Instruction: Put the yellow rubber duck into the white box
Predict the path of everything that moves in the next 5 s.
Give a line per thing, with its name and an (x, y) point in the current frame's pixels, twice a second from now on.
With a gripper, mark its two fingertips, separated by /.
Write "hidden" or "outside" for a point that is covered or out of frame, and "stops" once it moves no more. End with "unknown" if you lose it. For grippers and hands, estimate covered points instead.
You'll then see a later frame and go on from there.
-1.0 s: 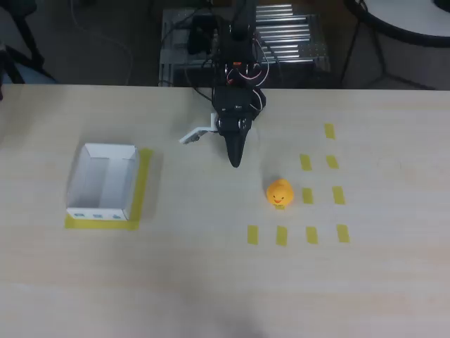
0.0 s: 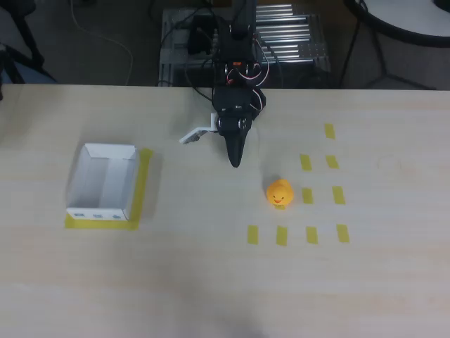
yellow rubber duck: (280, 193) (280, 193) (280, 193) (280, 193) (280, 193) (280, 193) (279, 192) (274, 192) (106, 119) (83, 160) (95, 179)
gripper: (236, 167)/(236, 167) (236, 167)/(236, 167) (236, 167)/(236, 167) (237, 168)/(237, 168) (240, 164)/(258, 181) (261, 177)/(285, 203) (273, 185)/(282, 194) (270, 185)/(274, 191) (112, 113)/(107, 112) (85, 152)/(80, 154) (102, 168)/(96, 176)

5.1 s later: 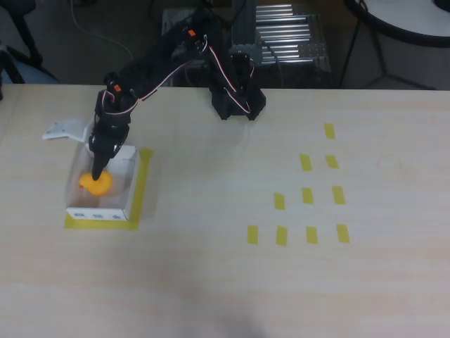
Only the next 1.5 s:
gripper: (102, 169)/(96, 178) (108, 138)/(107, 138) (231, 159)/(231, 159) (237, 165)/(237, 165)

